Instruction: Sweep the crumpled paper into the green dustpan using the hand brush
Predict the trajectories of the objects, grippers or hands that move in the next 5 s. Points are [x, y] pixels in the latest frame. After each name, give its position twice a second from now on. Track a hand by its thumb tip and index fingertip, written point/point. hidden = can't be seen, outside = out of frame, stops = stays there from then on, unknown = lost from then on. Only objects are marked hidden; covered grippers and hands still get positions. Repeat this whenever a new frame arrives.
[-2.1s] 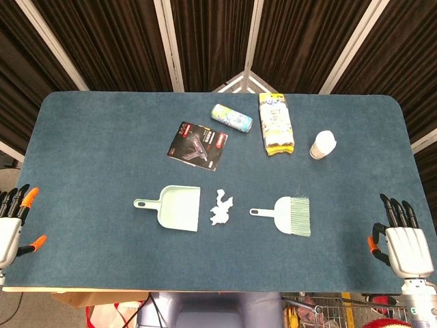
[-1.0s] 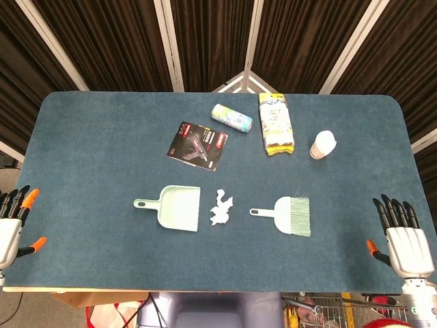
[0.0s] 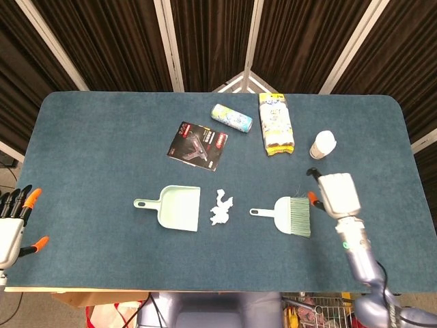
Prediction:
green hand brush: [286, 215] [286, 215] [286, 215] [286, 215] [286, 215] [286, 215] [286, 215] [277, 196] [283, 180] [289, 177] [292, 177]
left robot hand: [47, 237]/[40, 189] [48, 236]/[40, 188] [48, 236]/[40, 187] [48, 236]/[41, 187] [48, 236]/[41, 187] [47, 236]/[40, 187] [48, 235]/[41, 187] [53, 235]/[48, 186] [67, 214]/[68, 165] [92, 198]/[94, 169] [119, 203]/[122, 180]
right robot hand: [309, 193]/[308, 173] [279, 198]/[278, 184] [271, 209]/[269, 195] [269, 216]/[267, 203] [268, 219]/[267, 205] [270, 219]/[268, 205] [271, 219]/[271, 206] [263, 198]/[266, 186] [272, 180]/[275, 168] [280, 176]/[283, 164] [284, 176]/[287, 164]

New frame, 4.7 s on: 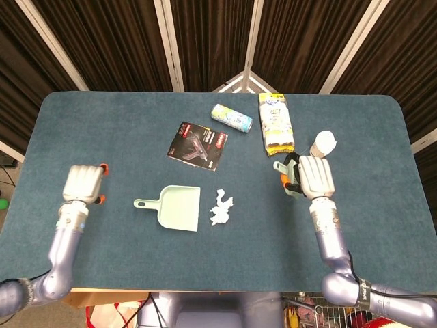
green dustpan: [173, 208] [173, 208] [174, 207] [176, 206] [182, 206] [190, 206] [193, 207] [194, 206] [198, 205] [204, 205] [207, 206]
green hand brush: [291, 177] [293, 178] [293, 179] [290, 180] [288, 182] [284, 186] [279, 194] [278, 203] [260, 206] [238, 206] [218, 206]
crumpled white paper: [221, 209] [221, 209] [221, 209] [221, 209] [221, 209] [221, 209] [221, 208] [222, 208] [225, 208] [226, 209] [208, 210]
left robot hand: [104, 197]/[106, 174] [128, 207]/[132, 184] [139, 210]/[144, 190] [147, 211]/[152, 194] [154, 210]/[158, 192] [161, 209]/[166, 192] [164, 210]/[169, 193] [166, 210]/[170, 193] [170, 209]/[174, 192] [176, 209]/[180, 191] [179, 210]/[183, 193]
right robot hand: [283, 176]/[285, 163] [285, 176]/[288, 164] [286, 177]/[289, 165] [284, 178]/[287, 166] [282, 180]/[285, 167] [280, 183]/[283, 170] [276, 191]/[279, 177] [273, 199]/[276, 186] [254, 202]/[259, 189] [236, 201]/[242, 186] [222, 197]/[232, 179]

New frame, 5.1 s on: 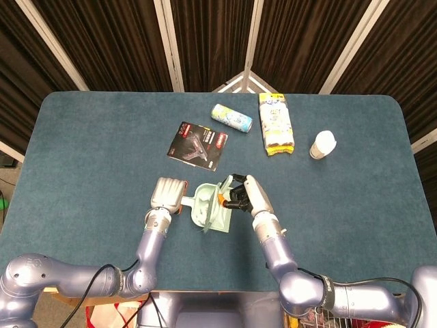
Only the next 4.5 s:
green hand brush: [214, 205] [244, 202] [247, 206] [231, 205] [236, 197] [261, 187] [322, 177] [343, 194] [323, 214] [323, 214]
crumpled white paper: [204, 210] [205, 211] [208, 214] [212, 214] stops
left robot hand: [180, 210]/[184, 193] [178, 210]/[182, 193] [181, 213]/[185, 195] [185, 214]/[189, 196] [181, 214]/[187, 184] [166, 207]/[172, 171] [125, 198]/[127, 159] [91, 209]/[88, 162] [75, 219]/[69, 170] [55, 230]/[46, 181]
right robot hand: [219, 195]/[231, 177] [245, 193]/[255, 178] [250, 198]/[259, 182] [234, 196]/[245, 179] [238, 190]/[250, 173] [264, 179]/[275, 163] [321, 173]/[329, 158] [349, 187]/[352, 165] [336, 208]/[342, 169] [347, 220]/[350, 180]

